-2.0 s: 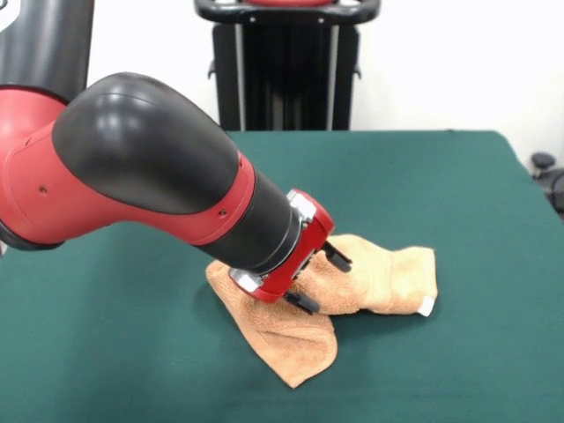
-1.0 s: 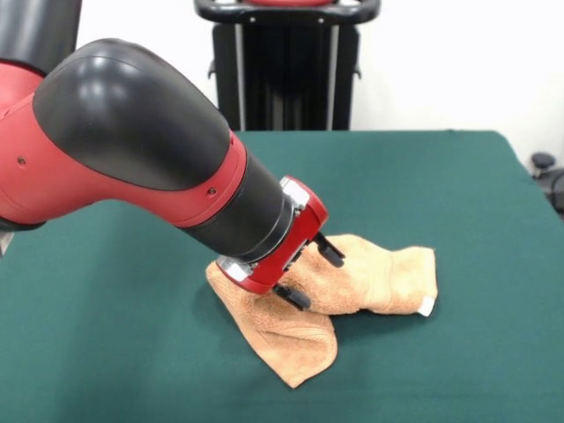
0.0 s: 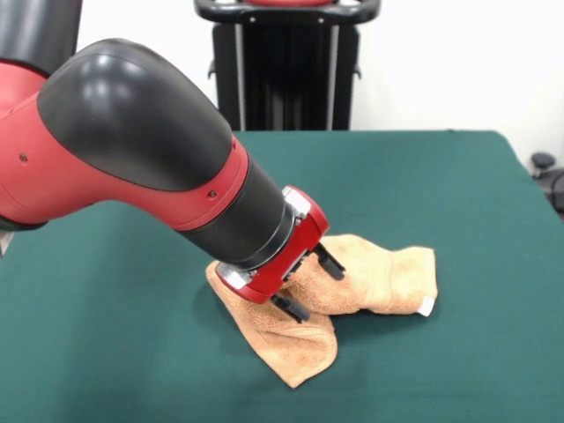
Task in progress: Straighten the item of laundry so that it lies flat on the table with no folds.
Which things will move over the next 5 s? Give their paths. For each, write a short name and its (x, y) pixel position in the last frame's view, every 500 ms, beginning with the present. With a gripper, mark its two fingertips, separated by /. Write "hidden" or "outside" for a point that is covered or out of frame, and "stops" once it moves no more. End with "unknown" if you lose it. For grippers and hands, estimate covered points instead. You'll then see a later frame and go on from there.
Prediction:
gripper: (341, 279)/(314, 311) (340, 280)/(313, 311) (343, 277)/(317, 308) (359, 273)/(335, 304) (365, 285)/(341, 314) (369, 294)/(345, 323) (377, 298)/(354, 326) (379, 299)/(356, 327) (380, 299)/(357, 327) (373, 318)/(373, 318) (379, 324)/(379, 324)

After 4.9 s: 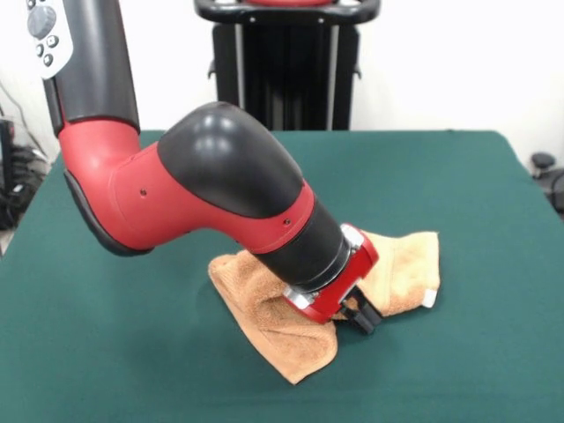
orange towel: (319, 289) (319, 289) (317, 288) (317, 288) (316, 287) (317, 287) (317, 288) (316, 287) (313, 285) (309, 281) (306, 278)
gripper: (377, 323)/(377, 323) (381, 323)/(381, 323) (380, 317)/(380, 317) (374, 302)/(374, 302) (360, 297)/(360, 297) (351, 288)/(351, 288) (342, 304)/(342, 304) (319, 340)/(319, 340) (292, 344)/(292, 344) (252, 311)/(252, 311) (227, 259)/(227, 259)

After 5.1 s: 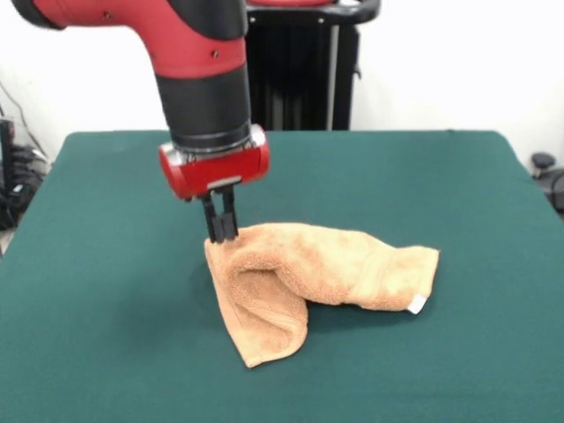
gripper: (229, 248)/(229, 248) (262, 210)/(262, 210) (315, 223)/(315, 223) (337, 259)/(337, 259) (333, 260)/(333, 260) (310, 248)/(310, 248) (285, 220)/(285, 220) (278, 226)/(278, 226) (296, 260)/(296, 260) (298, 270)/(298, 270) (281, 290)/(281, 290)

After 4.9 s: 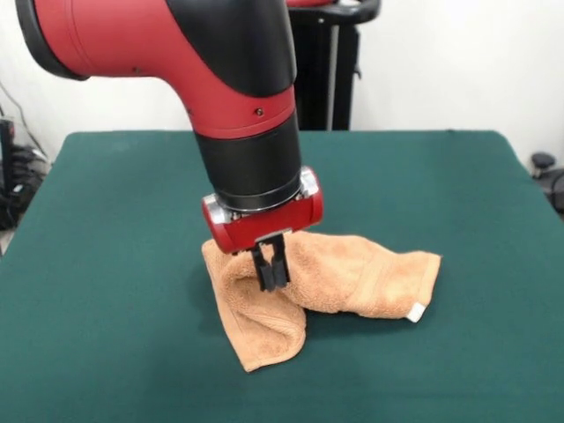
orange towel: (306, 283) (306, 283) (302, 267) (294, 239) (298, 220) (301, 214) (305, 211) (303, 212) (298, 241) stops
gripper: (281, 288)/(281, 288) (274, 307)/(274, 307) (268, 252)/(268, 252) (267, 195)/(267, 195) (288, 174)/(288, 174) (301, 170)/(301, 170) (306, 166)/(306, 166) (305, 140)/(305, 140) (299, 101)/(299, 101) (320, 101)/(320, 101) (328, 147)/(328, 147)

